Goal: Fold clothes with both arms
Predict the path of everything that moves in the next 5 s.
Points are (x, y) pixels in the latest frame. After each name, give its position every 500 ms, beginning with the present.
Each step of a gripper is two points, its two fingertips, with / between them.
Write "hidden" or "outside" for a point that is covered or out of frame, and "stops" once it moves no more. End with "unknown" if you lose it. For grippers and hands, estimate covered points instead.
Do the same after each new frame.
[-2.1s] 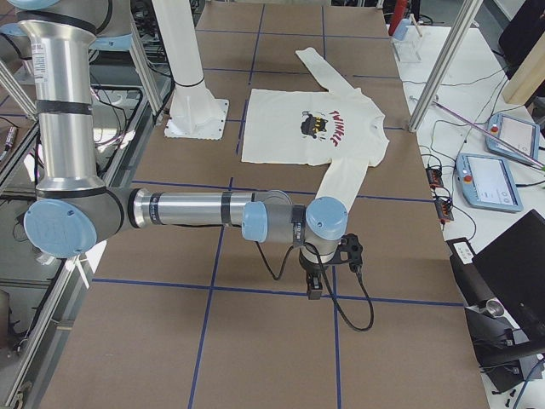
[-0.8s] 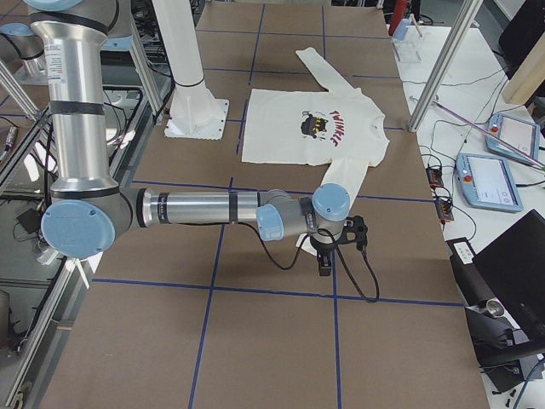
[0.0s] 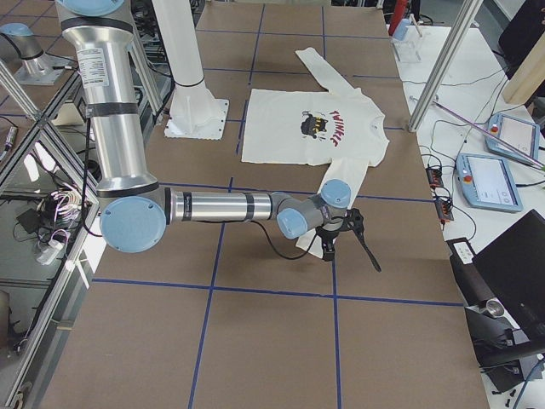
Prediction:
white long-sleeved printed shirt: (319, 134) (319, 134) (319, 134) (319, 134) (319, 134) (319, 133) (318, 131) (317, 130) (316, 127) stops
robot's right gripper: (321, 235)/(325, 258) (316, 238)/(320, 260) (313, 238)/(317, 260) (312, 239)/(316, 260) (312, 244)/(314, 255) (316, 245)/(316, 245) (327, 219)/(327, 219) (345, 161)/(346, 162) (353, 105)/(353, 105) (334, 88)/(334, 88) (323, 80)/(323, 80)

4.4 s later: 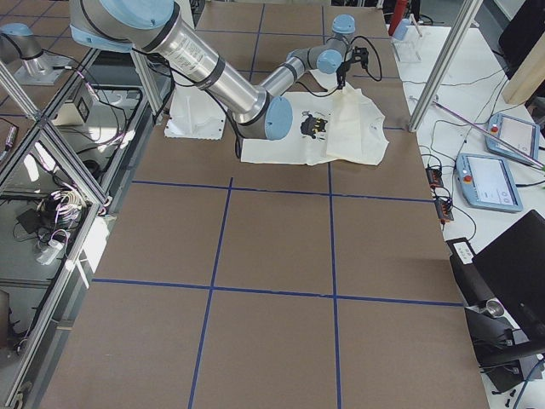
robot's left gripper: outside outside outside outside outside/(321, 7) (312, 18)/(313, 25) (303, 34)/(307, 41) (301, 42)/(306, 49) (304, 46)/(309, 54) stops
robot's right gripper: (340, 89)/(340, 89) (324, 82)/(324, 83) (319, 78)/(320, 81) (316, 73)/(318, 88) (321, 88)/(322, 101) (332, 123)/(337, 136) (334, 154)/(341, 170) (335, 163)/(343, 181) stops

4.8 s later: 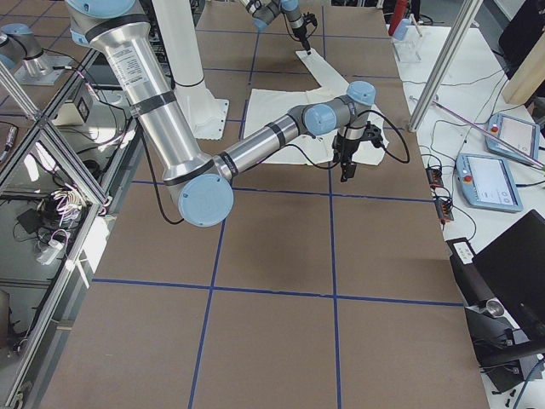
robot's left gripper: (305, 47)/(309, 55) (305, 48)/(309, 55) (306, 50)/(308, 55) (307, 52)/(309, 54) (308, 54)/(308, 54) (314, 58)/(314, 58) (327, 66)/(327, 66) (336, 67)/(336, 67) (336, 87)/(336, 87) (333, 114)/(333, 114) (321, 135)/(326, 136)
robot's right gripper: (335, 163)/(343, 181) (335, 162)/(343, 180) (335, 162)/(343, 180) (335, 162)/(343, 180) (335, 163)/(343, 181) (335, 163)/(343, 181) (336, 168)/(343, 186) (333, 189)/(339, 209) (333, 193)/(338, 213) stops

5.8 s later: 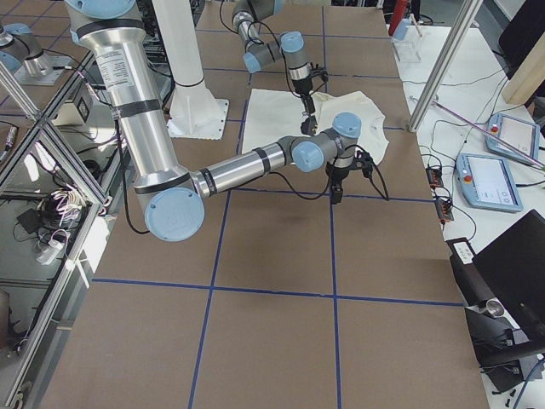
robot's left gripper: (309, 112)/(313, 121) (300, 78)/(299, 87) (296, 72)/(295, 81) (295, 72)/(294, 81) (294, 72)/(293, 81) (293, 73)/(293, 82) (292, 74)/(292, 83) (276, 80)/(279, 88) (261, 86)/(265, 95) (256, 85)/(260, 96) (255, 87)/(258, 96)
robot's right gripper: (330, 183)/(333, 203) (300, 163)/(298, 181) (269, 155)/(265, 172) (250, 152)/(246, 168) (247, 153)/(244, 167) (246, 159)/(245, 162) (245, 156)/(245, 157) (245, 150)/(244, 150) (246, 149)/(245, 150) stops

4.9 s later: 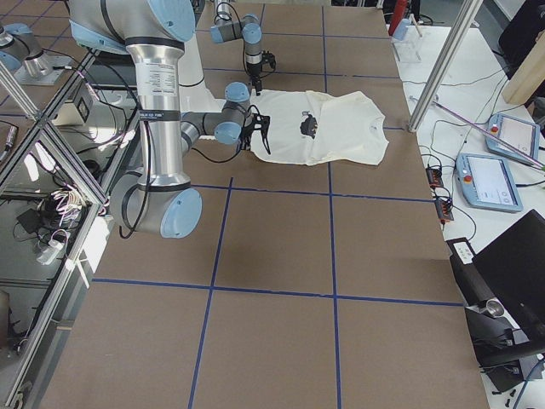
white long-sleeved printed shirt: (316, 126) (315, 126) (313, 125) (308, 123) (295, 121) (294, 122) (304, 123) (310, 123) (315, 122) stops
robot's left gripper: (255, 86)/(258, 96) (255, 91)/(257, 95) (254, 90)/(255, 91) (247, 82)/(248, 82) (228, 75)/(228, 75) (235, 71)/(235, 71) (274, 65)/(274, 65) (305, 69)/(305, 70) (327, 75)/(327, 76) (331, 79)/(332, 79) (332, 79)/(332, 80)
robot's right gripper: (249, 149)/(249, 149) (249, 149)/(249, 149) (250, 149)/(249, 149) (244, 145)/(244, 145) (220, 135)/(220, 136) (244, 128)/(244, 128) (297, 129)/(297, 129) (334, 127)/(333, 128) (349, 136)/(349, 137) (351, 143)/(351, 144) (351, 145)/(351, 146)

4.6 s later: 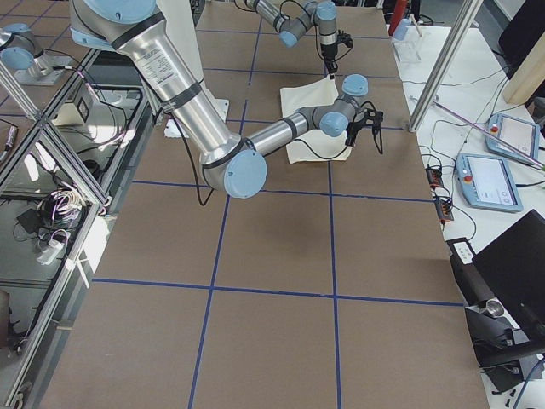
white long-sleeved printed shirt: (317, 123) (317, 124) (317, 125) (318, 125) (318, 125) (318, 125) (310, 130) (299, 137) (287, 143) (274, 148) (259, 151)
robot's left gripper: (331, 79)/(332, 79) (332, 80)/(333, 80) (332, 80)/(333, 80) (330, 76)/(334, 82) (329, 73)/(335, 82) (329, 73)/(335, 81) (329, 73)/(335, 81) (329, 73)/(335, 81) (329, 73)/(335, 80) (328, 73)/(334, 80) (320, 78)/(326, 85)
robot's right gripper: (351, 144)/(351, 145) (350, 144)/(350, 145) (345, 143)/(345, 143) (345, 143)/(343, 153) (328, 139)/(326, 158) (300, 148)/(299, 165) (296, 153)/(295, 163) (294, 161)/(294, 161) (257, 165)/(257, 165) (205, 155)/(205, 156) (212, 140)/(210, 152)

